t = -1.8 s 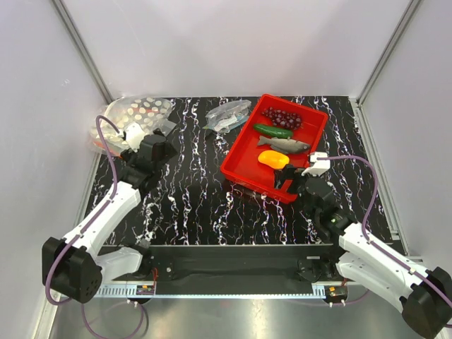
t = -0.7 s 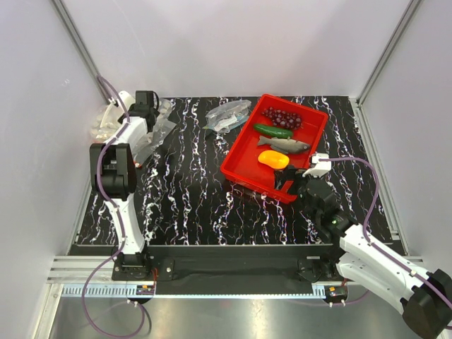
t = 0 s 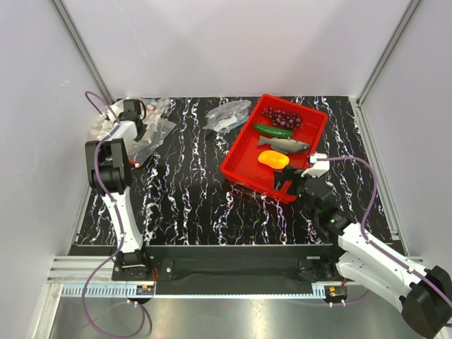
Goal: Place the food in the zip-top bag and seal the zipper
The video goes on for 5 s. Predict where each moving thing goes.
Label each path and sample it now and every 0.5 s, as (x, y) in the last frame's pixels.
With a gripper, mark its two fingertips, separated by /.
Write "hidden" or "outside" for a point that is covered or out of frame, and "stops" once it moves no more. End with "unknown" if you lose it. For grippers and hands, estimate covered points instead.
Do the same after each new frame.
clear zip-top bag with white dots: (136, 120) (159, 136) (168, 145) (175, 145) (179, 143) (179, 142) (178, 142) (178, 142) (182, 145) (187, 150) (187, 157)
robot's left gripper: (139, 135)/(139, 135) (155, 145)/(155, 145) (142, 169)/(160, 155) (143, 163)/(160, 152) (146, 158)/(162, 148) (129, 160)/(129, 160) (117, 151)/(130, 137) (143, 147)/(160, 134) (158, 144)/(159, 144) (164, 144)/(164, 144) (141, 156)/(163, 145)

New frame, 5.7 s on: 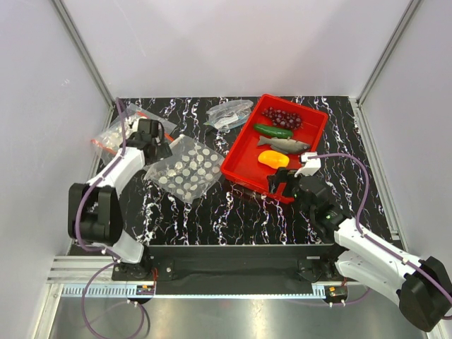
clear zip-top bag with white dots: (186, 169) (190, 171) (199, 179) (207, 187) stops
robot's left gripper: (143, 163)/(165, 155) (165, 171)/(170, 169) (191, 184)/(191, 184) (200, 192)/(200, 192) (202, 192)/(202, 192) (204, 190)/(204, 190) (207, 189)/(207, 189) (201, 186)/(213, 187) (171, 179)/(186, 176) (180, 180)/(192, 177) (193, 177)/(194, 176)
robot's right gripper: (269, 176)/(290, 176) (269, 176)/(290, 175) (266, 177)/(287, 176) (235, 164)/(251, 160) (207, 167)/(217, 165) (197, 172)/(204, 170) (195, 176)/(199, 175) (198, 175)/(198, 175) (201, 177)/(201, 177) stops

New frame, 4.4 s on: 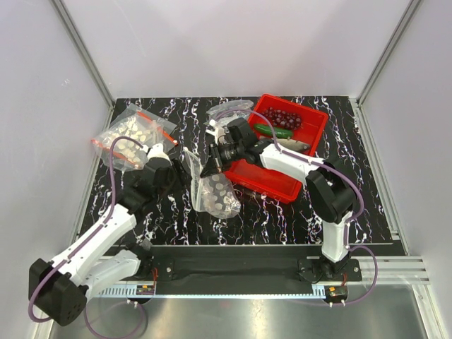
clear zip-top bag with white dots: (211, 189) (211, 188) (197, 173) (174, 176) (181, 195) (185, 194) (188, 196) (190, 196) (191, 194) (194, 188) (197, 185)
robot's left gripper: (179, 180)/(191, 177) (191, 177)/(195, 176) (180, 161)/(180, 161) (181, 158)/(181, 158) (202, 179)/(202, 179) (203, 179)/(203, 179) (203, 179)/(203, 179) (197, 179)/(204, 181) (200, 183)/(205, 184) (187, 173)/(187, 173) (184, 168)/(184, 168)
robot's right gripper: (201, 176)/(201, 176) (201, 176)/(201, 176) (199, 175)/(207, 171) (210, 171)/(221, 166) (224, 185)/(235, 183) (209, 185)/(219, 183) (215, 182)/(216, 182) (217, 182)/(217, 182) (217, 182)/(217, 182) (224, 182)/(224, 182) (228, 183)/(231, 182)

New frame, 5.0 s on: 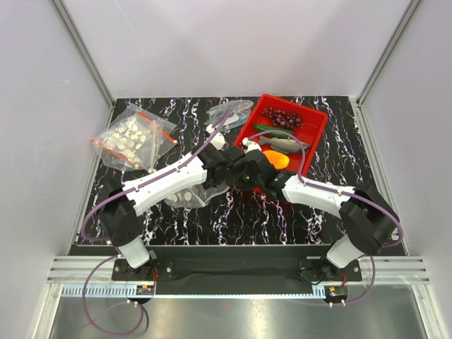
clear zip-top bag with white dots: (197, 185) (194, 189) (190, 189) (188, 186) stops
yellow toy pepper: (273, 160) (273, 160) (273, 160) (273, 160) (272, 160) (267, 160) (267, 159) (267, 158) (259, 159) (235, 169) (222, 187)
robot's left gripper: (184, 169)/(184, 169) (194, 173)/(194, 173) (196, 180)/(196, 180) (196, 176)/(196, 176) stops
robot's right gripper: (227, 182)/(231, 182) (222, 181)/(234, 179) (223, 178)/(240, 175) (262, 155)/(284, 159) (276, 140)/(297, 145) (263, 156)/(282, 160) (260, 162)/(280, 165) (264, 163)/(279, 164) (259, 159)/(270, 159) (238, 180)/(248, 176) (223, 195)/(233, 193)

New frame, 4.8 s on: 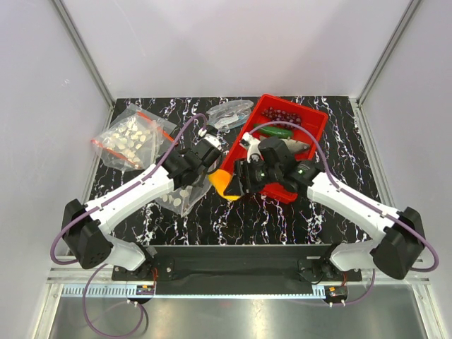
clear zip-top bag with white dots: (187, 185) (188, 186) (189, 188) (190, 187) (190, 184) (191, 181) (196, 175) (185, 171) (191, 176) stops
yellow toy pepper: (224, 185) (219, 189) (211, 188) (202, 190) (199, 188) (199, 186) (199, 182) (175, 183) (185, 193) stops
robot's left gripper: (193, 177)/(193, 177) (193, 176)/(193, 176) (198, 178)/(198, 178) (197, 176)/(197, 176) (194, 174)/(194, 174) (193, 173)/(193, 173) (186, 169)/(186, 169) (167, 156)/(167, 156) (174, 163)/(174, 163) (176, 161)/(176, 161) (178, 162)/(178, 162)
robot's right gripper: (226, 193)/(236, 190) (220, 196)/(231, 195) (207, 185)/(220, 185) (209, 180)/(223, 179) (218, 191)/(230, 190) (217, 185)/(217, 185) (215, 170)/(215, 170) (214, 171)/(217, 170) (219, 176)/(236, 172) (248, 158)/(268, 160) (274, 144)/(289, 159)

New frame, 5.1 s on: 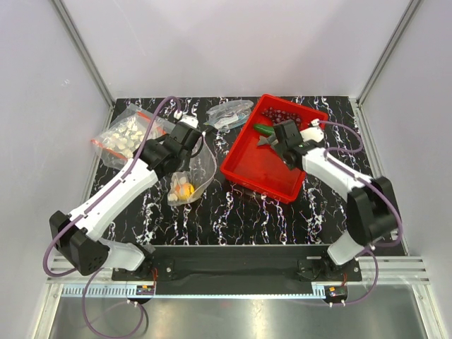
clear zip-top bag with white dots: (191, 174) (191, 174) (191, 174) (191, 174) (192, 175) (192, 175) (192, 175) (190, 176) (189, 176) (191, 178) (193, 183)
gray toy fish: (285, 145) (285, 145) (283, 144) (282, 139) (270, 134) (257, 145) (236, 173) (218, 178) (207, 177) (206, 182) (200, 192)
robot's left gripper: (178, 162)/(178, 162) (180, 163)/(180, 163) (181, 164)/(181, 164) (182, 164)/(182, 164) (184, 165)/(184, 165) (187, 165)/(187, 165) (187, 164)/(187, 164) (188, 165)/(188, 165) (188, 165)/(188, 165) (190, 166)/(190, 166) (193, 167)/(193, 167)
robot's right gripper: (275, 141)/(288, 158) (283, 145)/(291, 163) (287, 137)/(292, 150) (290, 138)/(290, 138) (279, 129)/(280, 129) (268, 138)/(268, 138) (244, 162)/(245, 162) (223, 173)/(223, 174) (212, 164)/(212, 164) (212, 173)/(212, 173) (205, 161)/(217, 164)

